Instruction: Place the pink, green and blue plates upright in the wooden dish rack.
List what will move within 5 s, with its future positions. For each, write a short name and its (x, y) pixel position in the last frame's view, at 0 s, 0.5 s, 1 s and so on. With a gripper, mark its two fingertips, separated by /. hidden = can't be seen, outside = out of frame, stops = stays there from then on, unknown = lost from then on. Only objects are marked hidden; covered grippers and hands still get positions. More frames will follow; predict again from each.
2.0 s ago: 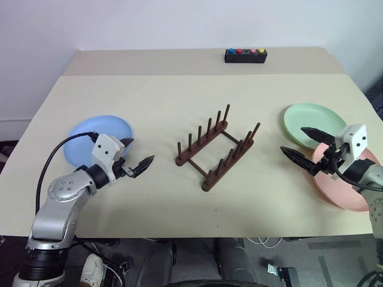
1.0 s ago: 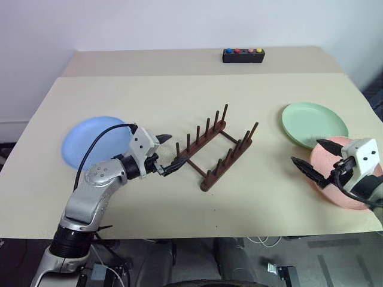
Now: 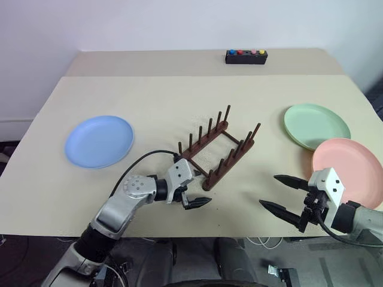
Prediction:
wooden dish rack: (218, 149) (229, 142) (234, 146) (254, 153) (261, 156) (261, 156) (261, 155) (260, 153) (257, 142) (253, 133) (253, 129)
left gripper: (202, 173)/(212, 199) (206, 171)/(212, 176) (205, 170)/(210, 178) (218, 170)/(219, 179) (222, 170)/(223, 180) (214, 161)/(216, 183) (216, 178)/(218, 185) (223, 181)/(225, 185) (223, 166)/(224, 169) (218, 157)/(220, 160) (217, 151)/(218, 154)
right gripper: (274, 176)/(259, 200) (275, 178)/(260, 202) (271, 178)/(256, 202) (269, 182)/(254, 206) (273, 183)/(256, 207) (283, 188)/(270, 202) (289, 192)/(285, 197) (291, 179)/(289, 182) (284, 166)/(282, 168) (276, 154)/(275, 157) (274, 149)/(272, 151)

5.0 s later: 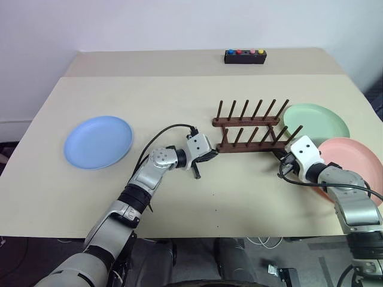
pink plate: (350, 173) (350, 173) (351, 173) (352, 170) (354, 136) (330, 52) (300, 75) (295, 78) (298, 84) (302, 90) (300, 102)
left gripper: (217, 151)/(218, 154) (219, 158)/(220, 162) (221, 166)/(222, 170) (223, 172)/(225, 175) (227, 171)/(228, 175) (228, 169)/(228, 173) (223, 168)/(223, 171) stops
right gripper: (274, 149)/(272, 151) (292, 164)/(284, 167) (310, 179)/(296, 183) (324, 184)/(311, 190) (332, 158)/(327, 161) (324, 80)/(313, 85) (314, 84)/(302, 88) (314, 85)/(303, 90) (318, 89)/(307, 93) (327, 91)/(307, 96) (331, 107)/(309, 119)

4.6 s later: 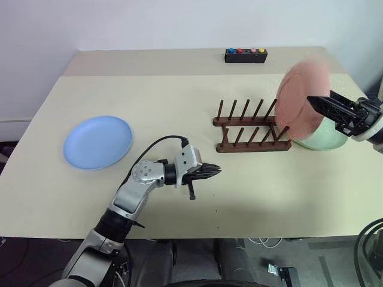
pink plate: (302, 98) (299, 103) (296, 107) (298, 108) (296, 107) (293, 106) (297, 108) stops
green plate: (315, 126) (314, 126) (313, 126) (322, 124) (326, 80) (327, 9) (252, 41) (257, 75) (262, 81) (266, 87) (270, 99)
left gripper: (221, 167)/(221, 171) (220, 167)/(221, 171) (219, 167)/(220, 171) (218, 167)/(220, 170) (217, 165)/(218, 168) (215, 163)/(216, 166) (211, 162)/(212, 166) stops
right gripper: (329, 90)/(306, 97) (332, 111)/(310, 125) (335, 132)/(313, 152) (324, 140)/(315, 150) (318, 112)/(314, 116) (314, 54)/(309, 58) (262, 88)/(248, 94) (267, 101)/(254, 106) (271, 104)/(258, 109) (276, 107)/(260, 113) (283, 103)/(257, 121)

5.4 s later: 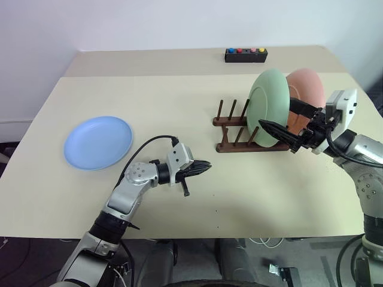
blue plate: (98, 143) (98, 143) (98, 143) (96, 142) (101, 136) (146, 89) (187, 62) (215, 60) (222, 57) (219, 49) (215, 24)
left gripper: (211, 163)/(212, 166) (202, 149)/(208, 160) (109, 100)/(135, 97) (60, 121)/(81, 124) (67, 135)/(74, 136) (107, 83)/(111, 85) (143, 51)/(146, 52) (169, 45)/(173, 46) (166, 37)/(176, 36) (125, 29)/(157, 21) (118, 95)/(144, 99)
right gripper: (282, 97)/(259, 121) (303, 66)/(274, 100) (233, 108)/(223, 150) (220, 120)/(215, 159) (219, 122)/(214, 160) (221, 115)/(214, 154) (223, 90)/(213, 127) (212, 97)/(209, 115) (209, 108)/(211, 112) (207, 103)/(208, 107) (201, 76)/(199, 82)

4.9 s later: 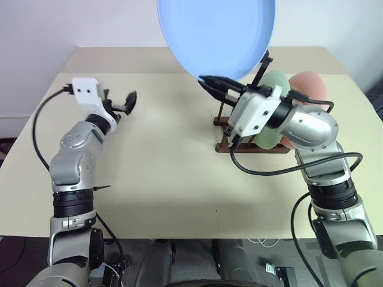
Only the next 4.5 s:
blue plate: (216, 17) (209, 51) (219, 71) (225, 85) (230, 85) (225, 82) (228, 86) (231, 87) (236, 108) (236, 108)
left gripper: (108, 89)/(136, 91) (159, 119)/(179, 133) (172, 125)/(191, 142) (183, 131)/(200, 150) (184, 132)/(201, 152) stops
right gripper: (199, 76)/(198, 81) (210, 78)/(202, 85) (221, 87)/(212, 91) (229, 93)/(220, 96) (232, 91)/(224, 94) (232, 85)/(223, 88) (236, 87)/(228, 90) (240, 91)/(231, 93) (250, 96)/(227, 99) (252, 88)/(235, 96)

